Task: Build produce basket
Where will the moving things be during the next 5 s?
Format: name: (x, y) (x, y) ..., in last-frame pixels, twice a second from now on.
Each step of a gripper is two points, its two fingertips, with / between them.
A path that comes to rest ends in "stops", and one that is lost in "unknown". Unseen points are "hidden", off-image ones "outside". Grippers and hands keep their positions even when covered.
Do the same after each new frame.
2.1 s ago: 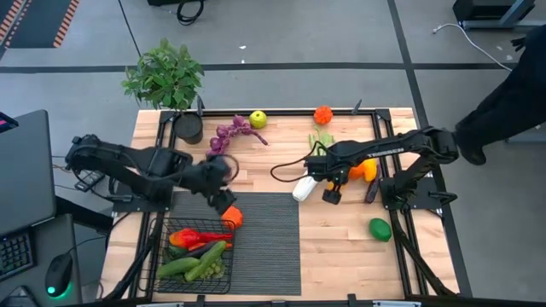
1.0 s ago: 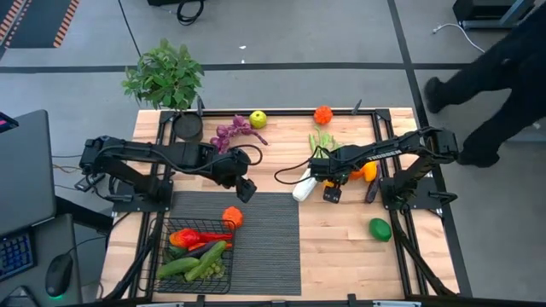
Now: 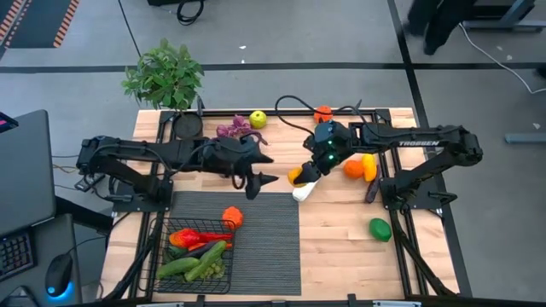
yellow lemon: (298, 177) (288, 171) (280, 160) (273, 164) (242, 186) (222, 210) (218, 233) stops
smooth green cucumber: (177, 267) (177, 267) (177, 267) (177, 267) (177, 267) (174, 265) (168, 261) (164, 257) stops
robot's left gripper: (274, 162)/(278, 178) (278, 159)/(280, 179) (286, 149)/(290, 170) (282, 156)/(285, 172) (252, 168)/(255, 183) (209, 222)/(207, 238) (206, 228)/(208, 248) (216, 213)/(225, 230) (223, 195)/(235, 209) (227, 186)/(242, 195) (223, 203)/(238, 213)
robot's right gripper: (295, 183)/(302, 178) (283, 177)/(287, 173) (277, 165)/(281, 162) (276, 162)/(281, 161) (281, 174)/(286, 170) (282, 180)/(290, 174) (290, 200)/(298, 192) (311, 231)/(320, 218) (332, 254)/(341, 239) (342, 259)/(352, 244) (338, 254)/(348, 239)

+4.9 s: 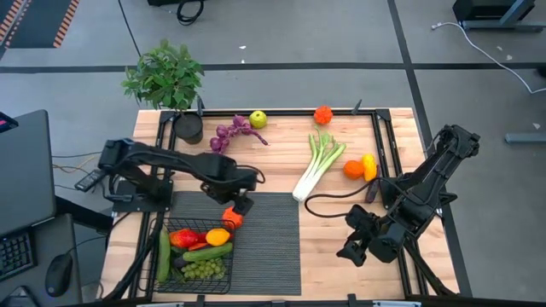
orange bell pepper: (232, 218) (232, 218) (232, 218) (233, 221) (238, 217) (245, 211) (241, 216) (222, 233) (203, 240) (200, 239) (198, 237)
robot's left gripper: (224, 202)/(239, 212) (229, 204)/(244, 215) (225, 211)/(240, 222) (224, 216)/(239, 228) (230, 211)/(243, 221) (249, 200)/(260, 210) (237, 208)/(245, 224) (216, 222)/(221, 241) (198, 231)/(202, 248) (195, 222)/(195, 246) (203, 213)/(202, 238)
robot's right gripper: (339, 255)/(349, 240) (338, 253)/(348, 237) (339, 252)/(350, 237) (342, 253)/(352, 238) (342, 250)/(353, 235) (344, 248)/(355, 234) (344, 248)/(355, 234) (344, 248)/(355, 233) (346, 249)/(357, 235) (365, 242)/(382, 231) (371, 243)/(392, 232)

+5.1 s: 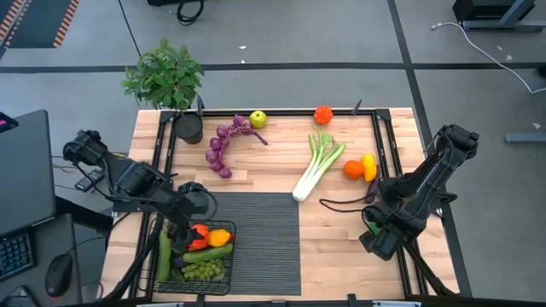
green avocado: (378, 229) (378, 229) (373, 230) (337, 238) (297, 217) (293, 210) (289, 203) (293, 217) (295, 220) stops
robot's left gripper: (205, 214)/(204, 239) (229, 210)/(232, 232) (236, 196)/(244, 213) (238, 188)/(244, 210) (245, 186)/(247, 212) (262, 184)/(266, 212) (280, 184)/(287, 211) (283, 196)/(281, 227) (285, 195)/(283, 227) (293, 206)/(287, 235) (303, 212)/(297, 241)
robot's right gripper: (373, 242)/(393, 231) (374, 237)/(392, 225) (375, 235)/(389, 225) (327, 244)/(338, 240) (288, 214)/(293, 214) (283, 198)/(283, 201) (284, 204)/(284, 205) (288, 217)/(287, 221) (291, 220)/(288, 224) stops

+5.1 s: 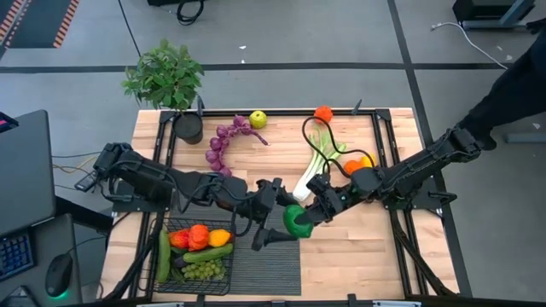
green avocado: (298, 221) (294, 220) (289, 222) (243, 229) (206, 245) (195, 249) (194, 251) (212, 268) (219, 275) stops
robot's left gripper: (304, 210)/(298, 239) (305, 210)/(299, 236) (294, 217)/(288, 240) (249, 223)/(242, 246) (209, 235)/(204, 258) (192, 241)/(196, 261) (190, 243)/(196, 263) (194, 237)/(202, 258) (221, 174)/(232, 193) (227, 127)/(243, 137) (231, 132)/(243, 145)
robot's right gripper: (295, 221)/(290, 226) (295, 222)/(290, 226) (295, 221)/(289, 223) (292, 226)/(291, 225) (292, 226)/(290, 224) (291, 226)/(289, 220) (299, 240)/(297, 231) (295, 236)/(295, 227) (281, 196)/(287, 191) (280, 187)/(286, 185) (280, 186)/(287, 186)

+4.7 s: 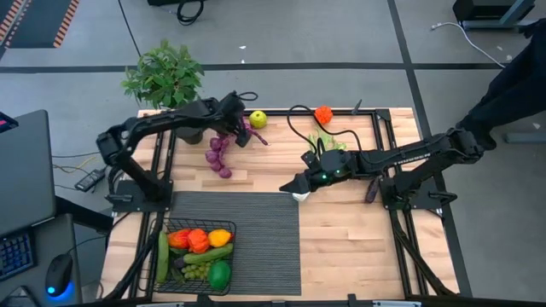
string of purple onions: (228, 143) (227, 143) (226, 143) (226, 143) (226, 143) (226, 143) (226, 143) (226, 143) (222, 146) (226, 155) (237, 156)
robot's left gripper: (231, 127)/(246, 138) (231, 132)/(241, 147) (230, 127)/(241, 142) (232, 120)/(243, 135) (224, 117)/(234, 133) (224, 122)/(233, 139) (251, 125)/(257, 143) (258, 129)/(259, 144) (261, 137)/(260, 142) (263, 141)/(263, 142) (262, 127)/(262, 128)
robot's right gripper: (280, 188)/(287, 187) (280, 184)/(287, 183) (280, 185)/(287, 185) (280, 185)/(287, 185) (281, 186)/(287, 186) (281, 186)/(287, 186) (281, 189)/(288, 188) (282, 196)/(289, 195) (282, 196)/(289, 195) (282, 198)/(289, 196) (289, 203)/(295, 199)

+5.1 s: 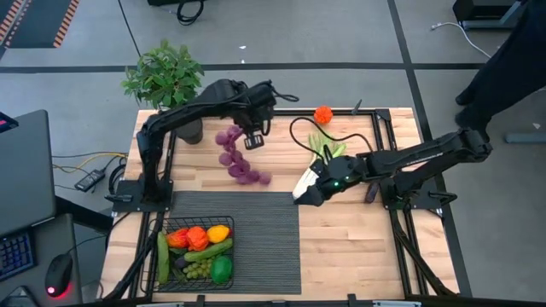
string of purple onions: (240, 156) (240, 182) (231, 207) (211, 238) (183, 254) (174, 258) (177, 257) stops
robot's left gripper: (257, 127)/(257, 128) (251, 143)/(251, 144) (237, 161)/(238, 162) (215, 185)/(215, 186) (185, 204)/(186, 204) (173, 223)/(179, 229) (184, 228)/(194, 239) (217, 179)/(227, 188) (231, 136)/(242, 144) (237, 123)/(247, 129) (255, 110)/(267, 120)
robot's right gripper: (294, 202)/(301, 197) (320, 203)/(326, 193) (328, 214)/(333, 202) (334, 223)/(338, 210) (336, 226)/(340, 212) (336, 225)/(339, 211) (335, 224)/(339, 210) (335, 225)/(344, 211) (324, 208)/(339, 202) (307, 191)/(321, 190) (307, 180)/(319, 179)

